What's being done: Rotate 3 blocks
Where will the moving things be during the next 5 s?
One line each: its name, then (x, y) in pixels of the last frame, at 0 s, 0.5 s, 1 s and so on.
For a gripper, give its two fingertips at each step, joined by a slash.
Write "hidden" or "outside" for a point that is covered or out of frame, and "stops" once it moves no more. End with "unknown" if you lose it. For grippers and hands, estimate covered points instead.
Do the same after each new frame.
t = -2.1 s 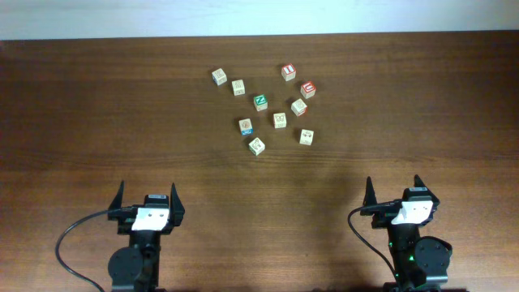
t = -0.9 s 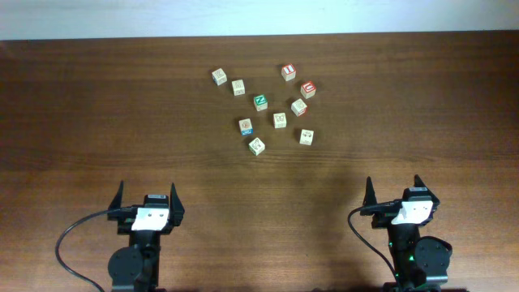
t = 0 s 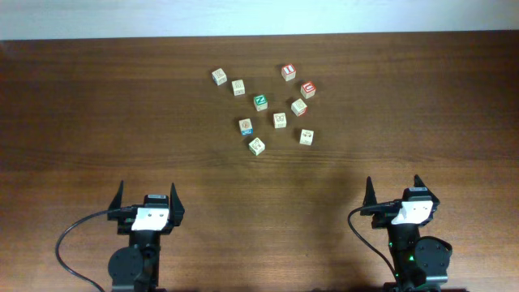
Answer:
wooden block with blue 5: (307, 137) (307, 137) (307, 137) (307, 137) (307, 137) hidden hidden (310, 161) stops
pale wooden picture block: (280, 120) (280, 120) (280, 120) (280, 120) (280, 120) (280, 120) (280, 120) (280, 120) (280, 120) (280, 121) (290, 128)
robot's left gripper: (126, 183)/(171, 185) (126, 183)/(171, 185) (135, 173)/(181, 182) (145, 94)/(188, 114) (186, 112)/(217, 125) (186, 113)/(217, 125) (186, 115)/(218, 124) (186, 116)/(218, 125) (168, 118)/(205, 120) (155, 121)/(193, 118) (155, 121)/(193, 118)
robot's right gripper: (370, 179)/(413, 177) (370, 179)/(413, 177) (372, 173)/(418, 167) (346, 110)/(384, 104) (294, 125)/(315, 129) (301, 145)/(315, 148) (305, 157)/(318, 156) (306, 163)/(314, 163) (256, 116)/(276, 117) (270, 106)/(288, 103) (282, 123)/(289, 122)

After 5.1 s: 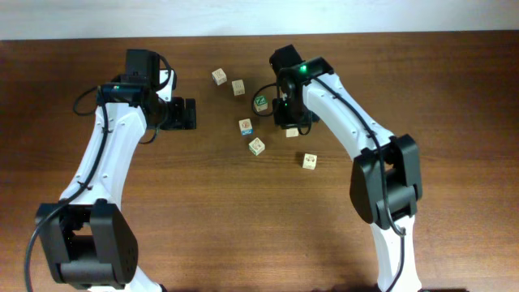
pale wooden picture block: (292, 130) (296, 155) (294, 159) (294, 159) (294, 159) (294, 159) (301, 157) stops
wooden block with red side: hidden hidden hidden (298, 111) (293, 128) (274, 157) (281, 165) (281, 165) (282, 164) (286, 163) (294, 161)
robot's right gripper: (286, 125)/(293, 124) (289, 153)/(296, 153) (282, 142)/(298, 141) (289, 101)/(306, 99) (297, 112)/(305, 112) (269, 154)/(277, 153) (272, 155)/(291, 151) (275, 142)/(290, 137) (264, 165)/(269, 164) (271, 162)/(276, 161) (276, 137)/(282, 136)

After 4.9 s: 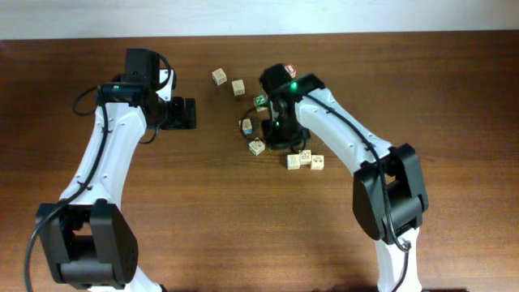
robot's left gripper: (155, 120)/(193, 118) (155, 120)/(193, 118) (155, 120)/(193, 118) (155, 120)/(193, 118) (155, 120)/(193, 117) (187, 115)/(212, 111) (284, 157)/(284, 157) (292, 163)/(292, 163) stops
robot's right gripper: (275, 148)/(281, 146) (294, 140)/(297, 140) (304, 148)/(305, 148) (304, 151)/(304, 151) (317, 117)/(324, 117) (367, 131)/(373, 131) (352, 156)/(355, 157) (346, 154)/(348, 155) (333, 158)/(333, 158) (329, 162)/(330, 162) (328, 164)/(328, 165)

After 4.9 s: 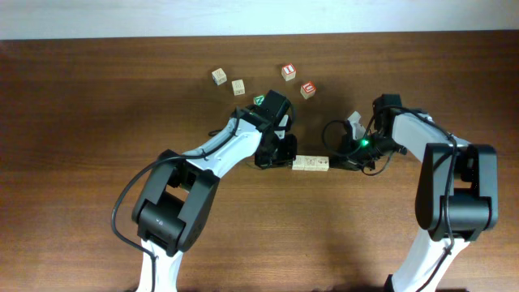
wooden block with blue 5: (323, 164) (321, 165) (319, 163) (315, 160) (314, 159) (314, 160) (314, 159) (315, 159) (315, 159) (313, 159) (310, 157)
pale wooden picture block: (311, 163) (310, 164) (307, 163) (302, 160) (302, 161) (302, 161) (302, 161) (302, 161) (302, 161) (301, 161) (297, 159)
wooden block with red side: (298, 162) (298, 162) (294, 162) (290, 161) (290, 161) (290, 162) (290, 162) (290, 161) (291, 161) (289, 161) (286, 160)
robot's left gripper: (292, 163)/(292, 163) (292, 162)/(292, 162) (289, 161)/(289, 161) (285, 161)/(285, 161) (284, 162)/(284, 162) (277, 166)/(277, 166) (282, 163)/(282, 163) (284, 162)/(284, 162) (284, 162)/(284, 162) (283, 162)/(283, 162) (280, 161)/(280, 161)
robot's right gripper: (329, 163)/(330, 164) (328, 165)/(328, 165) (326, 164)/(327, 164) (322, 160)/(322, 160) (321, 161)/(321, 161) (323, 160)/(323, 160) (328, 154)/(328, 154) (322, 155)/(322, 155) (323, 156)/(323, 156) (319, 157)/(320, 157) (316, 155)/(316, 155)

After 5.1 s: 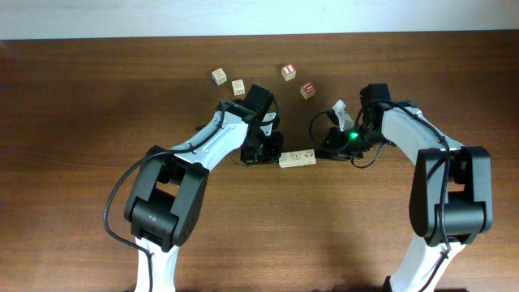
wooden block with blue 5: (309, 157) (299, 154) (281, 151) stops
pale wooden picture block: (297, 158) (288, 156) (281, 156) stops
robot's left gripper: (279, 161)/(279, 161) (271, 158)/(271, 158) (275, 159)/(275, 159) (252, 141)/(252, 141) (244, 125)/(244, 125) (182, 84)/(230, 87) (182, 86)/(230, 88) (182, 86)/(230, 88) (181, 88)/(230, 90) (139, 73)/(188, 75) (121, 175)/(167, 174)
robot's right gripper: (315, 155)/(316, 155) (304, 152)/(305, 152) (280, 147)/(280, 147) (278, 147)/(278, 147) (283, 138)/(283, 138) (351, 144)/(400, 123) (410, 138)/(475, 125) (360, 180)/(402, 173) (357, 183)/(399, 176) stops

